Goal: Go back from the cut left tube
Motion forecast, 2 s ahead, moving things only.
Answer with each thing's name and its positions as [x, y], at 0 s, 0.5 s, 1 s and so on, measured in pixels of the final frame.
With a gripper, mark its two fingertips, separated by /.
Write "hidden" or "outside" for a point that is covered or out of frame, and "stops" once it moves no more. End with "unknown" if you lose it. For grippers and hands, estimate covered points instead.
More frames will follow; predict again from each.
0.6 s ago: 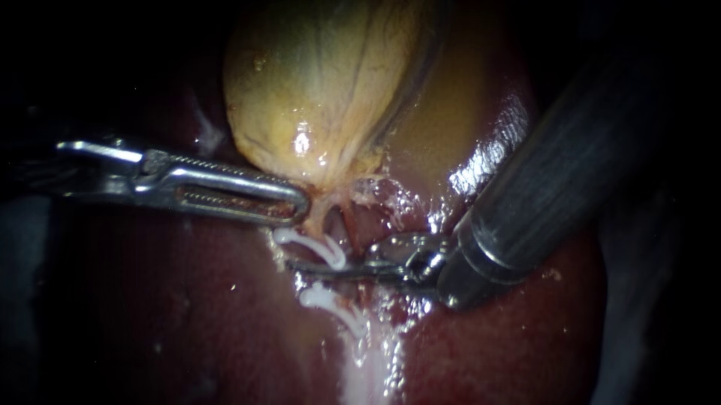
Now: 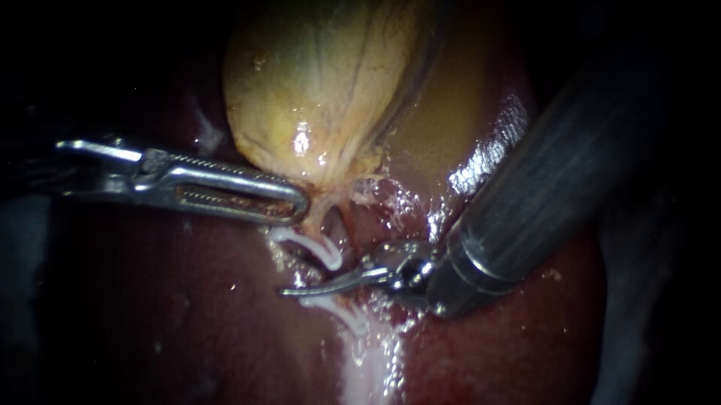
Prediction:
right gripper (curved scissors): [279, 292]/[284, 245] [296, 314]/[299, 266] [390, 321]/[381, 261] [416, 293]/[407, 230] [437, 271]/[428, 205]

